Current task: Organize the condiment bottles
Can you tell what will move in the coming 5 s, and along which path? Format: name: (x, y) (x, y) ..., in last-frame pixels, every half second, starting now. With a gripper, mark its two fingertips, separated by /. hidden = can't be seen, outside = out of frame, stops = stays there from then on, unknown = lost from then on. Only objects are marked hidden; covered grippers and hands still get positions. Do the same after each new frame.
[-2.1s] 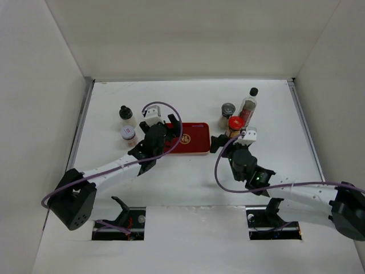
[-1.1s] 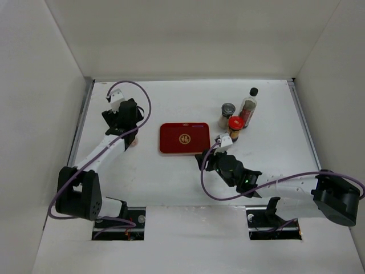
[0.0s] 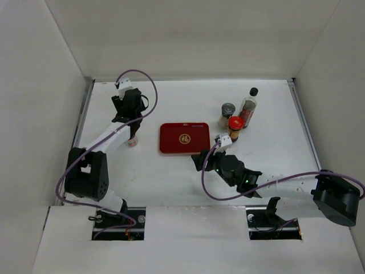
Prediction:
sauce jar with red lid: (234, 129) (234, 129) (234, 129) (234, 129) (234, 129) (234, 129) (234, 129) (233, 129) (228, 128) (210, 127) (186, 128)
robot's left gripper: (124, 107)/(136, 103) (160, 106)/(173, 104) (162, 119)/(174, 119) (162, 121)/(174, 120) (162, 121)/(181, 122) (157, 116)/(177, 115) (158, 132)/(166, 132) (155, 131)/(165, 130) (153, 131)/(167, 130) (150, 132)/(164, 129) (149, 132)/(164, 129)
robot's right gripper: (192, 155)/(204, 151) (201, 149)/(214, 147) (202, 147)/(215, 146) (201, 148)/(216, 146) (205, 144)/(221, 143) (222, 133)/(233, 135) (231, 123)/(250, 129) (226, 126)/(244, 130) (225, 128)/(239, 130) (197, 117)/(212, 116) (180, 121)/(194, 119)

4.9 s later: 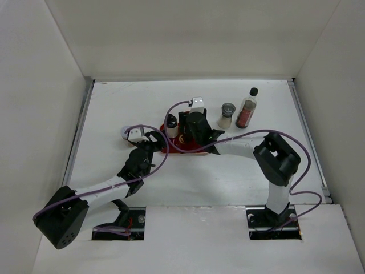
shaker with grey lid: (226, 116) (226, 116) hidden (226, 116) (226, 116) (221, 116) (202, 120) (201, 124) stops
robot's right gripper: (181, 121)/(195, 119) (177, 118)/(193, 117) (205, 103)/(223, 106) (220, 101)/(239, 105) (221, 107)/(235, 109) (219, 108)/(233, 109) (197, 114)/(210, 114) (195, 114)/(212, 114) (230, 80)/(248, 86) (251, 79)/(270, 85) (252, 90)/(259, 92)

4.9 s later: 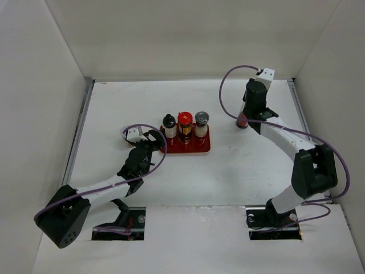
short jar with white lid: (129, 136) (129, 136) (129, 136) (129, 136) hidden hidden hidden hidden (163, 140) (174, 140) (173, 140)
tall clear bottle with red label: (247, 109) (238, 113) (211, 128) (196, 129) stops
robot's left gripper: (147, 132)/(163, 128) (147, 131)/(162, 128) (146, 131)/(162, 128) (144, 131)/(160, 127) (137, 134)/(153, 129) (119, 132)/(137, 123) (117, 132)/(133, 123) (122, 134)/(133, 128) (152, 133)/(165, 131) (167, 131)/(180, 130) (164, 133)/(179, 132)
robot's right gripper: (252, 90)/(259, 92) (241, 92)/(248, 93) (207, 105)/(215, 104) (190, 111)/(198, 110) (189, 114)/(210, 110) (215, 138)/(226, 138) (210, 143)/(226, 143) stops

